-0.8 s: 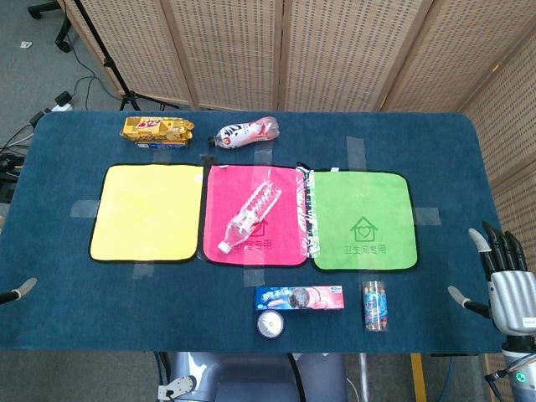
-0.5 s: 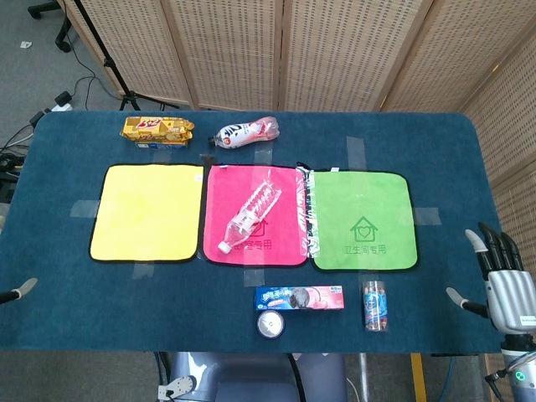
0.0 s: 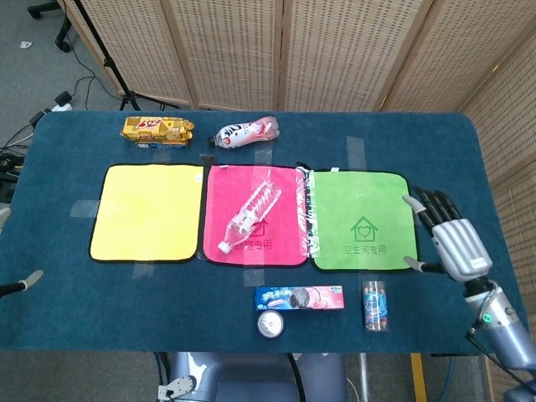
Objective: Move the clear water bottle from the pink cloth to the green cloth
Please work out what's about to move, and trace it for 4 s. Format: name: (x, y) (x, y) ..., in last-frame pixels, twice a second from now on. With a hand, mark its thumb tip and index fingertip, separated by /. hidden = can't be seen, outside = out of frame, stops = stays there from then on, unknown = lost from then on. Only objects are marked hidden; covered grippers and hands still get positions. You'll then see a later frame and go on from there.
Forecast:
clear water bottle: (250, 215) (250, 215) (250, 215) (250, 215) (250, 215) (259, 213) (280, 209) (316, 213) (353, 212)
left robot hand: (42, 271)/(9, 209) (40, 264)/(7, 203) (34, 262)/(0, 202) (36, 260)/(0, 201) (36, 258)/(1, 199) (39, 258)/(5, 199) (41, 259)/(9, 199) stops
right robot hand: (405, 259)/(404, 197) (318, 202)/(296, 171) (251, 219)/(234, 195) (232, 225)/(212, 203) (228, 229)/(209, 212) (244, 228)/(227, 214) (269, 227)/(254, 212) (304, 231)/(289, 215) (338, 229)/(321, 213)

